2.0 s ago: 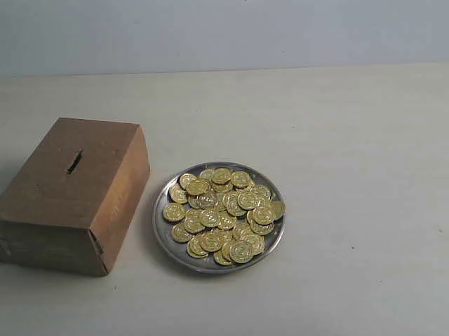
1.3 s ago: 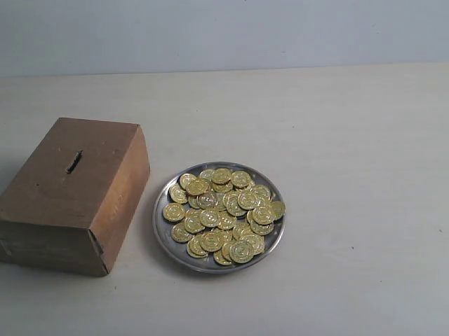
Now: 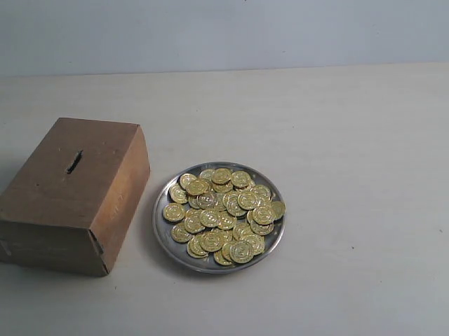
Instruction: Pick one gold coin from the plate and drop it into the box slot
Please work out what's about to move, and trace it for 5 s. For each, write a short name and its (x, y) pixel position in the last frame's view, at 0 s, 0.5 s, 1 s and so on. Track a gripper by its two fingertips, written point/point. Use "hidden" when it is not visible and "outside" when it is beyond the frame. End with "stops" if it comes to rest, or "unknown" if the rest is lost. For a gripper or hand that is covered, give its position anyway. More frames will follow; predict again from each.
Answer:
left gripper: outside outside outside outside (26, 148)/(57, 204) (22, 141)/(56, 197) (20, 136)/(55, 192) (20, 136)/(55, 192) (20, 136)/(55, 192) (23, 139)/(56, 197) (41, 153)/(63, 219)
right gripper: outside (402, 127)/(401, 111) (301, 155)/(297, 142) (231, 180)/(227, 171) (237, 197)/(247, 181) (233, 206)/(246, 189) (231, 212)/(246, 194) (236, 211)/(247, 195) (238, 209)/(246, 196) (239, 203)/(243, 196) (234, 197)/(238, 191)

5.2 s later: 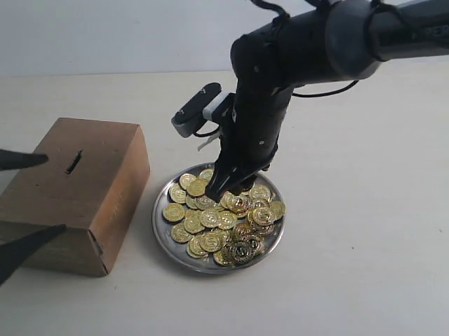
gold coin: hidden hidden hidden hidden hidden (123, 171) (76, 118) (62, 145) (59, 153) (68, 155) (70, 156)
left gripper: (48, 158)/(66, 228) (91, 209)/(83, 270) (128, 200)/(117, 253) (153, 193)/(146, 227) (152, 207)/(150, 218) (117, 167)/(116, 174) (72, 121)/(69, 128) (63, 141)/(58, 151) (61, 145)/(55, 156) (68, 148)/(62, 159) (70, 149)/(64, 160)
right gripper: (232, 194)/(236, 188) (186, 215)/(178, 207) (154, 232)/(143, 221) (156, 232)/(145, 221) (163, 228)/(151, 216) (206, 180)/(193, 165) (275, 160)/(262, 141) (275, 204)/(263, 183) (264, 199)/(254, 178) (262, 196)/(252, 175) (262, 196)/(252, 174)

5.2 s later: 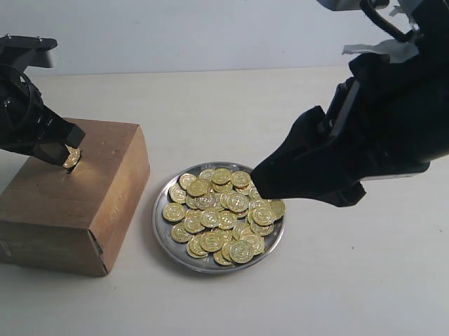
left gripper: (71, 150)/(65, 161) (48, 98)/(45, 111) (30, 57)/(29, 71) outside outside outside outside outside outside outside outside
right gripper: (262, 196)/(252, 174) (313, 109)/(305, 81) (369, 60)/(364, 32) (448, 161)/(448, 158) (435, 184)/(438, 175) (422, 208)/(429, 192) (408, 231)/(420, 209) outside outside outside outside

